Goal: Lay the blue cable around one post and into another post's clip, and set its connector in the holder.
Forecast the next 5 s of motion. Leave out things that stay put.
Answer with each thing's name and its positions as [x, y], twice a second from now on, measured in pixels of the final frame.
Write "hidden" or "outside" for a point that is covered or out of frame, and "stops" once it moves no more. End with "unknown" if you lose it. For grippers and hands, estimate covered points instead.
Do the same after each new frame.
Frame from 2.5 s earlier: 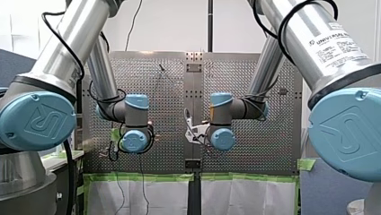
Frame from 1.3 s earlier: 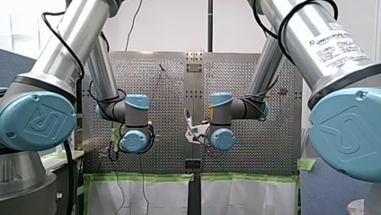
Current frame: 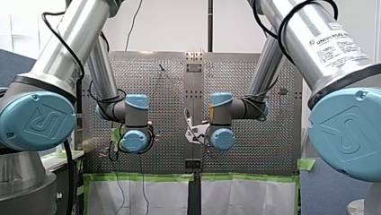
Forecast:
blue cable with connector: [142, 172] [141, 173] [141, 174] [138, 176] [136, 176] [138, 171] [139, 165] [138, 162] [138, 156] [142, 143] [144, 131]
robot's left gripper: [150, 131] [149, 137] [149, 137] [149, 137] [147, 138] [146, 133] [145, 123] [145, 118] [143, 113] [142, 91] [140, 68]
robot's right gripper: [207, 127] [207, 128] [207, 128] [206, 145] [206, 147] [203, 135] [202, 121] [202, 121] [201, 107] [200, 78] [200, 49]

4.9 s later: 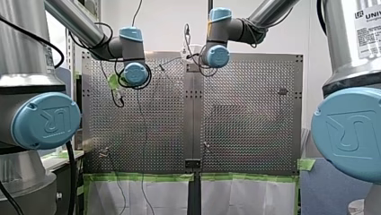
blue cable with connector: [146, 132] [138, 125] [133, 120] [133, 121] [133, 122] [137, 123] [140, 123] [143, 120] [143, 114] [144, 116] [145, 121]
robot's left gripper: [141, 73] [138, 58] [142, 56] [142, 64] [140, 71] [137, 66] [143, 60] [144, 52] [144, 38] [145, 45] [145, 54]
robot's right gripper: [200, 55] [201, 31] [205, 22] [205, 33] [204, 42] [204, 44] [207, 50] [214, 57] [216, 60] [216, 63] [215, 70]

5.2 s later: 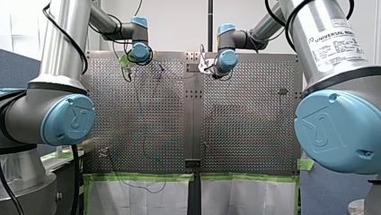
blue cable with connector: [145, 123] [147, 127] [145, 131] [144, 133] [144, 134] [145, 132] [145, 129] [147, 130] [161, 148] [185, 178] [187, 176]
robot's left gripper: [146, 58] [144, 68] [146, 85] [147, 91] [148, 90] [144, 77] [138, 69] [137, 71] [143, 83] [146, 94] [154, 89]
robot's right gripper: [216, 74] [218, 83] [231, 103] [242, 126] [247, 150] [250, 169] [246, 148] [238, 125] [234, 102] [228, 80] [215, 64]

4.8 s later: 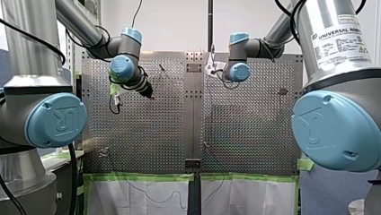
blue cable with connector: [188, 178] [186, 172] [186, 167] [186, 166] [180, 163] [178, 163] [177, 163] [176, 162] [171, 156] [149, 139] [144, 128]
robot's left gripper: [150, 92] [161, 84] [168, 85] [176, 85] [178, 85] [183, 85] [187, 94] [186, 91] [172, 83] [152, 66] [133, 54]
robot's right gripper: [220, 72] [210, 52] [217, 44] [225, 47] [224, 46] [218, 49] [211, 46] [207, 42] [202, 39] [200, 42] [202, 36]

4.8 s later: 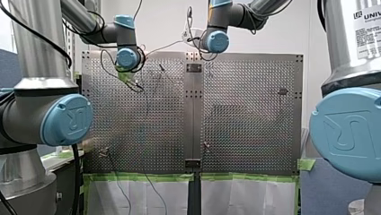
blue cable with connector: [144, 129] [144, 126] [141, 124] [141, 126] [143, 128] [147, 130] [152, 131] [154, 132] [154, 127] [156, 120] [161, 108]
robot's left gripper: [140, 57] [135, 53] [141, 45] [145, 53] [150, 66] [151, 71] [155, 77] stops
robot's right gripper: [200, 40] [205, 34] [205, 36] [208, 44] [214, 49] [218, 66] [226, 76] [235, 95] [245, 122] [259, 146] [271, 164]

